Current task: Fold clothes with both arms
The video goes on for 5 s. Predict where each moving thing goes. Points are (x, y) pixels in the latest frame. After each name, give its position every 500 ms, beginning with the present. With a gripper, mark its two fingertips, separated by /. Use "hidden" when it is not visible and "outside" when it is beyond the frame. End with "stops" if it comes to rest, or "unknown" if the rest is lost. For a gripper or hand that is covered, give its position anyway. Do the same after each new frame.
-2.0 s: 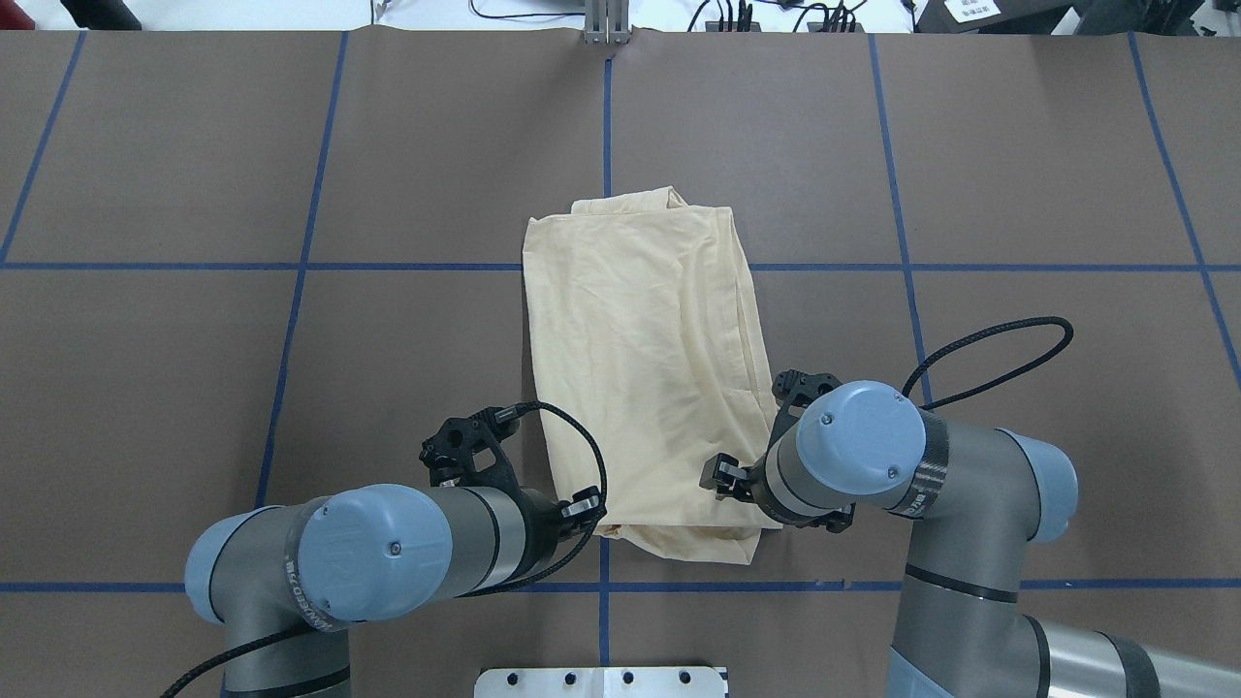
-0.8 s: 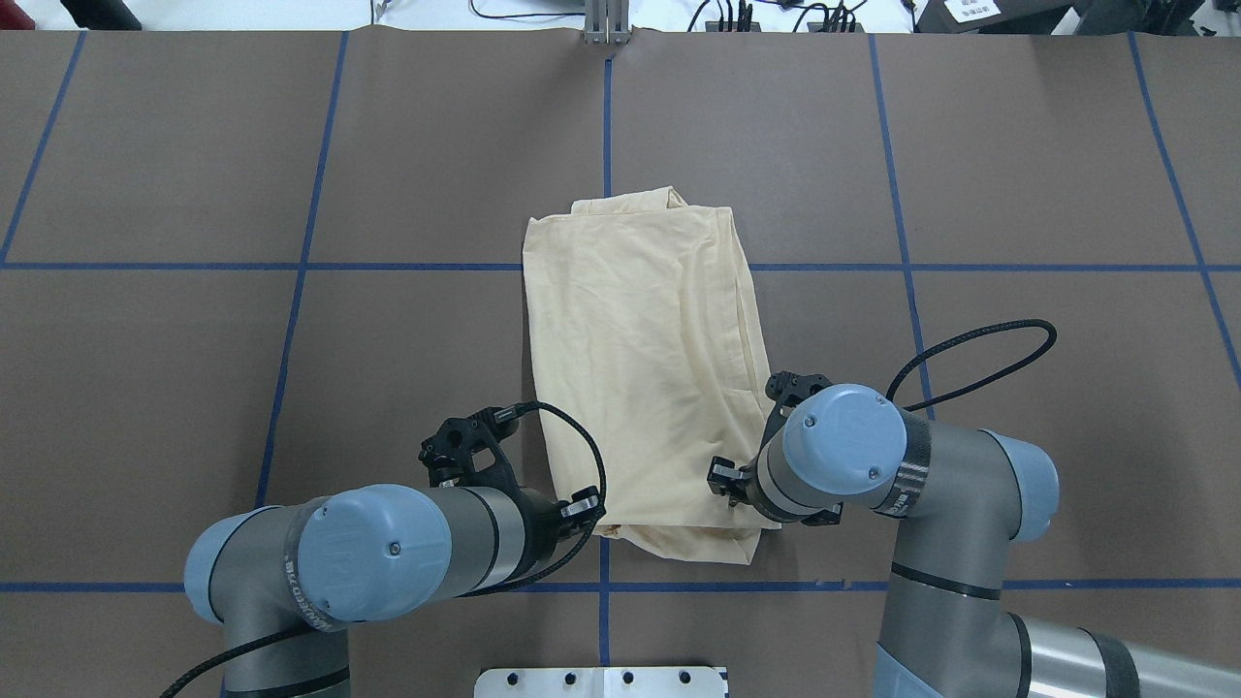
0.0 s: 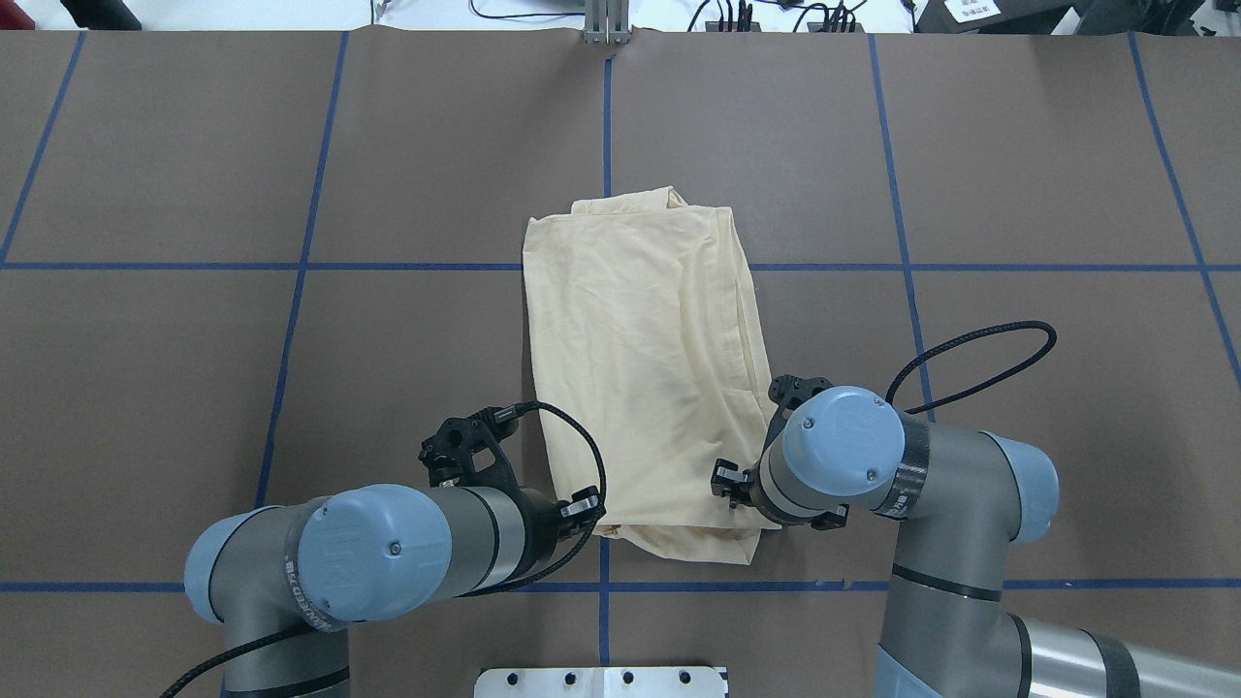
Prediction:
cream shirt: (646, 372) (646, 373) (646, 375) (646, 379) (647, 383) (649, 401) (651, 441) (652, 427) (652, 382) (653, 362) (650, 352)
robot's left gripper: (580, 520)/(581, 519) (579, 520)/(581, 519) (580, 520)/(582, 519) (580, 520)/(582, 519) (581, 521)/(583, 520) (585, 564)/(587, 564) (584, 622)/(586, 621) (572, 577)/(574, 576) (533, 445)/(535, 444) (533, 355)/(535, 354) (534, 304)/(536, 303)
robot's right gripper: (736, 499)/(785, 515) (738, 500)/(787, 516) (746, 503)/(776, 513) (759, 506)/(761, 507) (757, 505)/(759, 506) (769, 539)/(771, 539) (772, 589)/(774, 590) (770, 546)/(773, 547) (771, 438)/(774, 439) (753, 339)/(755, 339) (733, 282)/(735, 283)

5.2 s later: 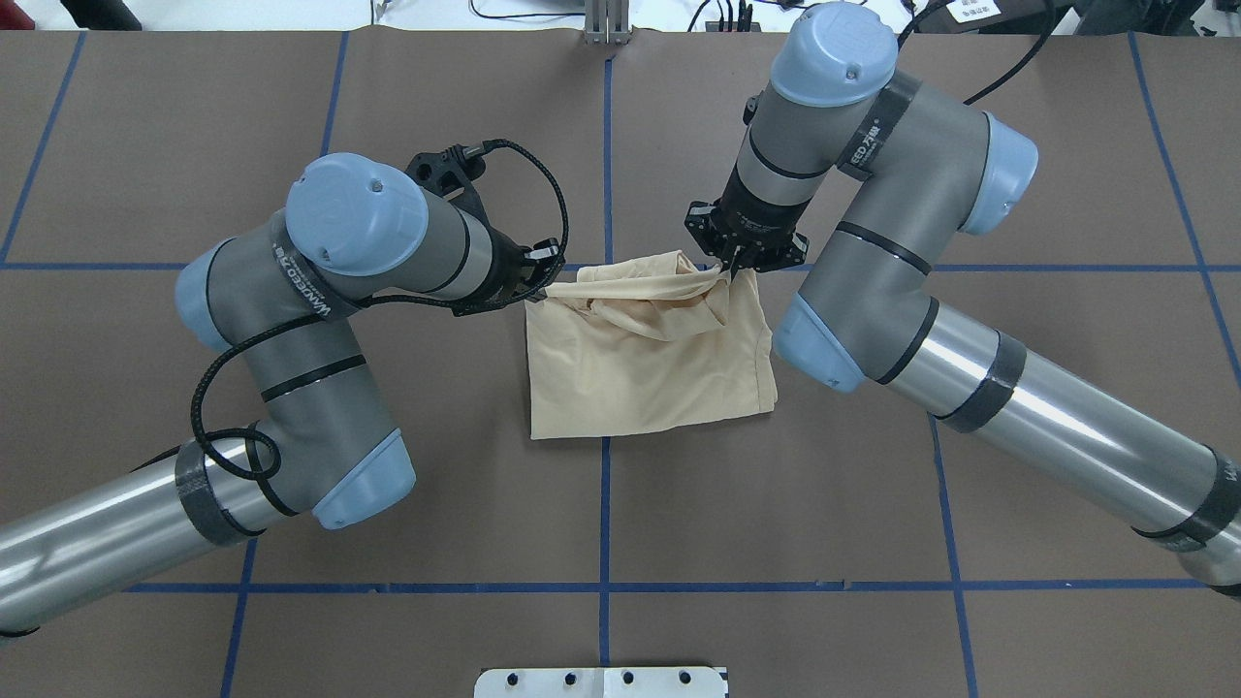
robot's left gripper: (537, 291)/(539, 291) (546, 270)/(548, 269) (513, 258)/(554, 236) (428, 243)/(500, 215) (377, 229)/(454, 206) (371, 228)/(448, 205) (369, 226)/(446, 202) (365, 221)/(442, 196) (359, 213)/(437, 188) stops
robot's right gripper: (725, 274)/(727, 275) (715, 256)/(717, 256) (705, 221)/(740, 233) (661, 227)/(733, 247) (622, 315)/(695, 320) (619, 321)/(686, 319) (614, 291)/(679, 288) (612, 228)/(676, 224) (589, 213)/(659, 210) (594, 285)/(664, 281) (602, 310)/(671, 305)

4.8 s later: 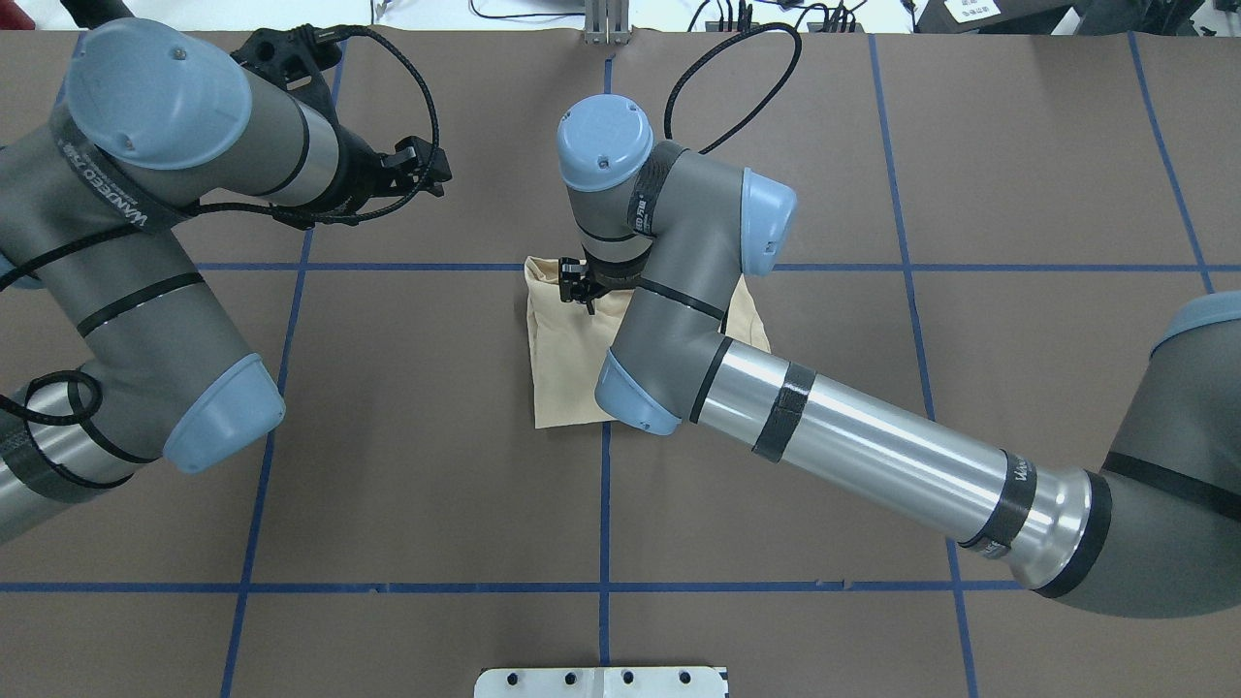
robot's left gripper: (357, 213)/(436, 187) (357, 214)/(435, 188) (356, 212)/(434, 186) (352, 208)/(430, 182) (348, 209)/(426, 183) (349, 211)/(427, 185) (349, 211)/(427, 184) (348, 207)/(426, 181) (260, 165)/(343, 160) (71, 96)/(158, 113) outside
robot's right gripper: (597, 307)/(666, 303) (605, 299)/(672, 293) (597, 263)/(662, 256) (593, 242)/(658, 234) (604, 253)/(671, 246) (625, 266)/(692, 258) (628, 250)/(693, 240) (639, 212)/(704, 202) (732, 140)/(800, 129) (932, 87)/(1002, 69) (1105, 91)/(1176, 72)

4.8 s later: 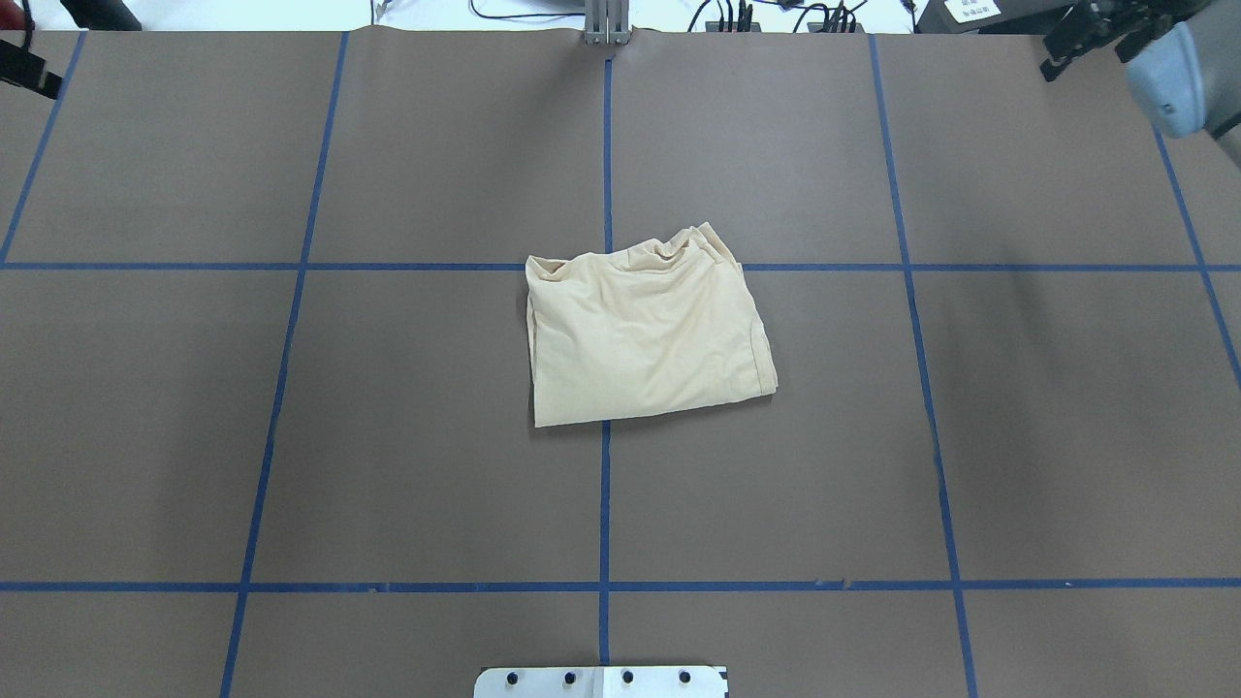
robot's left gripper: outside/(49, 87) outside outside outside outside outside outside outside stops
robot's right gripper: (1051, 76)/(1121, 58) (1149, 114)/(1223, 96) outside outside outside outside outside outside outside stops

